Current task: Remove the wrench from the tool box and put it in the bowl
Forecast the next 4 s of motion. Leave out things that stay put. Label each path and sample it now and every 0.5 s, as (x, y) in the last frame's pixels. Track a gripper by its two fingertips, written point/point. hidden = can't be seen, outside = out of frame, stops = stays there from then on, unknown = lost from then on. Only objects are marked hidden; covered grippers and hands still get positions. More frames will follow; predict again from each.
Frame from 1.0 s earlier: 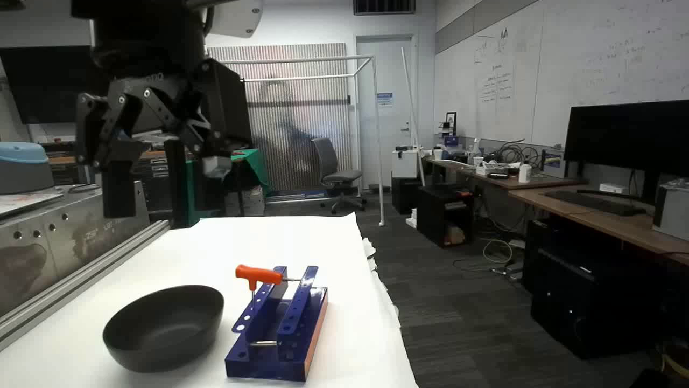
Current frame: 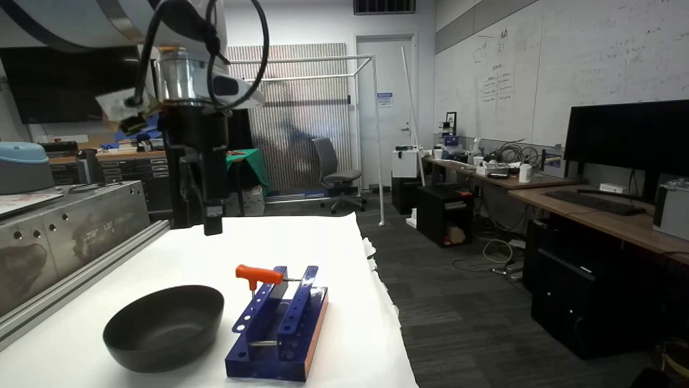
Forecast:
orange T-handle wrench: (258, 281) (258, 281) (257, 277) (243, 245) (210, 203) (195, 253) (181, 305) (153, 337) (162, 338)
gripper: (215, 235)/(199, 226) (250, 272)/(250, 258) (256, 289)/(258, 279) (253, 256)/(253, 251) (211, 193)/(211, 189) (205, 267)/(204, 260) (197, 313)/(194, 305) (164, 363)/(157, 350) (182, 335)/(167, 311)

